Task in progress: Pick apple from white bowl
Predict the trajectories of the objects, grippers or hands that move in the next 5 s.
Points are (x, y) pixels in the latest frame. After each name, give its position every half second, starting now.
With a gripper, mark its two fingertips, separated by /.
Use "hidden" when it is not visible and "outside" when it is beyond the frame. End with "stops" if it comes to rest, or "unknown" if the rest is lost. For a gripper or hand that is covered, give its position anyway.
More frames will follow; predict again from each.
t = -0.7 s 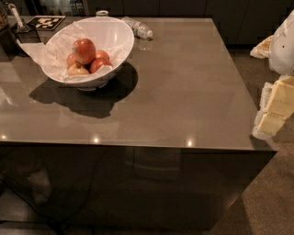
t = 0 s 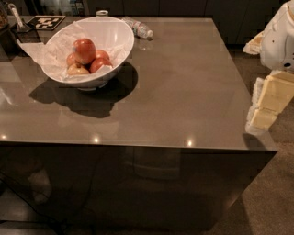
robot gripper: (254, 132)/(246, 50) (231, 120)/(221, 41) (208, 108)/(197, 31) (188, 93)/(176, 22) (170, 75)/(163, 11) (156, 61)/(153, 3) (142, 51)/(140, 0) (120, 36)/(119, 0) (109, 33)/(108, 0) (105, 36)/(104, 0) (102, 40)/(101, 2)

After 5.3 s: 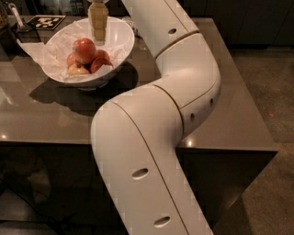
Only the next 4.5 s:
red apple with sticker: (84, 51) (84, 51) (84, 51) (84, 51) (84, 51) (84, 51) (84, 51) (84, 51) (83, 50) (77, 39)
robot gripper: (100, 43)/(98, 4) (95, 50)/(93, 11) (94, 57)/(90, 19) (94, 61)/(89, 24) (95, 65)/(89, 28) (94, 65)/(87, 32) (93, 64)/(86, 37) (92, 63)/(86, 40) (91, 63)/(85, 40) (86, 53)/(79, 28)

